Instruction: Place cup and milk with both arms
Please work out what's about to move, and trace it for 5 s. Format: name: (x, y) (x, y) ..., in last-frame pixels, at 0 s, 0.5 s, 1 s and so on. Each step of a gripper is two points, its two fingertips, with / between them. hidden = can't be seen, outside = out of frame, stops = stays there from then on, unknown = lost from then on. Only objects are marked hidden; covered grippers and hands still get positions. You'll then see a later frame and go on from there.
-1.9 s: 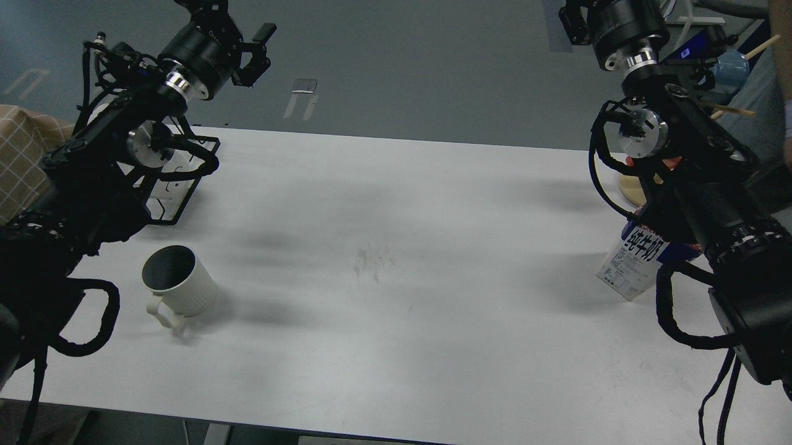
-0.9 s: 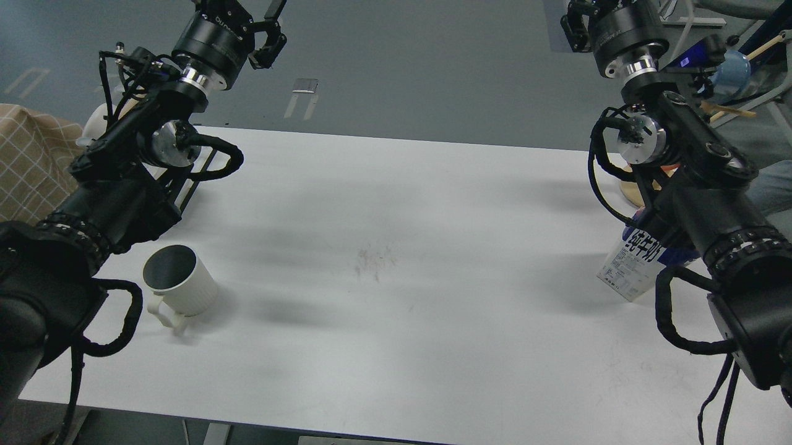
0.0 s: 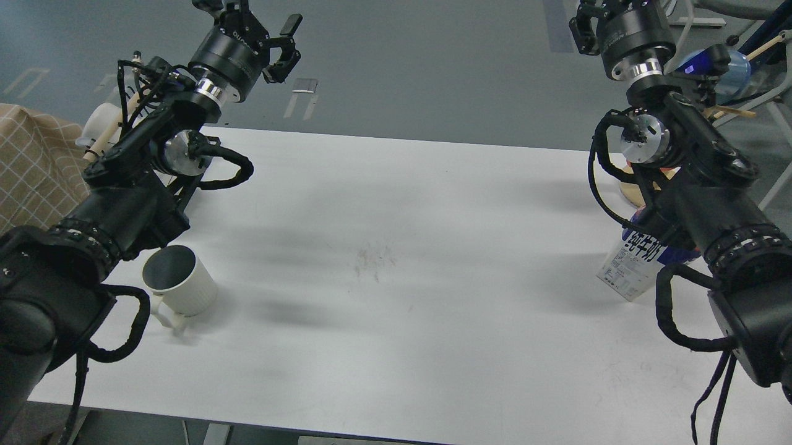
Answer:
white mug with dark interior: (179, 283) (179, 283) (179, 283) (179, 283) (179, 283) (179, 283) (179, 283) (179, 283) (179, 283) (177, 285) (194, 233)
robot's left gripper: outside/(292, 14) outside/(297, 20) outside/(312, 36) outside/(322, 40) outside/(320, 49) (268, 79)/(241, 97) (181, 235)/(140, 227) (153, 261)/(110, 259) (168, 265)/(133, 263) (152, 274)/(152, 274) (162, 222)/(162, 222)

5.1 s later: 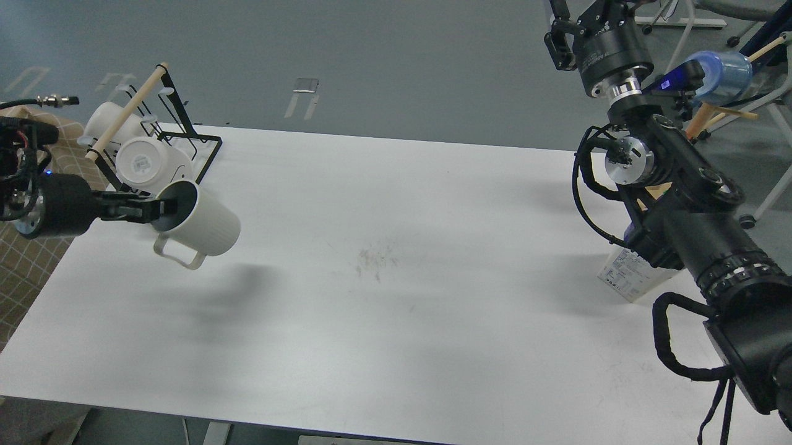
white mug with dark interior: (198, 222) (270, 223) (325, 247) (364, 256) (369, 250) stops
blue and white milk carton with green cap: (652, 247) (652, 247) (652, 247) (652, 247) (652, 247) (652, 247) (652, 247) (652, 247) (652, 247) (652, 246) (622, 225)
robot's left gripper: (173, 205)/(173, 205) (335, 181)/(335, 181) (346, 240)/(346, 240) (351, 234)/(351, 234) (367, 238)/(339, 210) (397, 89)/(358, 82) outside outside outside outside/(338, 1) outside/(338, 8)
robot's right gripper: outside outside outside outside outside outside outside (756, 187)/outside (718, 270)/(767, 252) (667, 242)/(686, 234) (657, 232)/(657, 232)

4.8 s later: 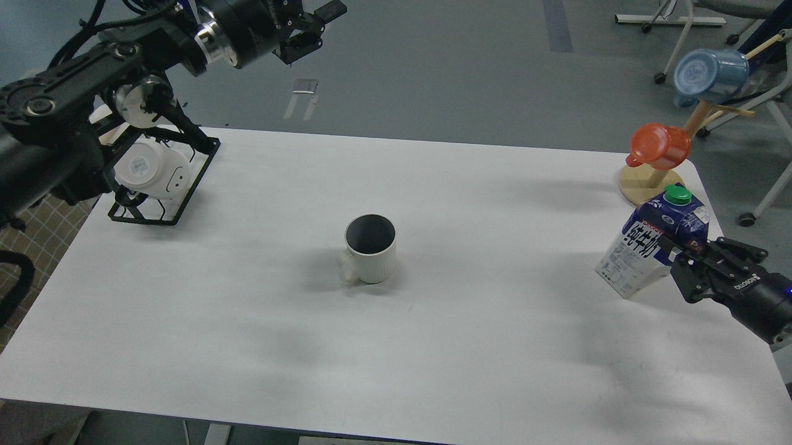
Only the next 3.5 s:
blue and white milk carton with green cap: (651, 244) (558, 183) (468, 200) (439, 214) (433, 218) (425, 216) stops
robot's left gripper: outside/(337, 4) outside/(338, 11) outside/(336, 15) outside/(330, 19) outside/(329, 22) outside/(329, 23) outside/(328, 23) outside/(313, 21)
robot's right gripper: (665, 240)/(665, 240) (589, 182)/(589, 182) (479, 199)/(479, 199) (446, 212)/(446, 212) (436, 227)/(452, 209) (432, 231)/(453, 207) (523, 201)/(545, 176) outside

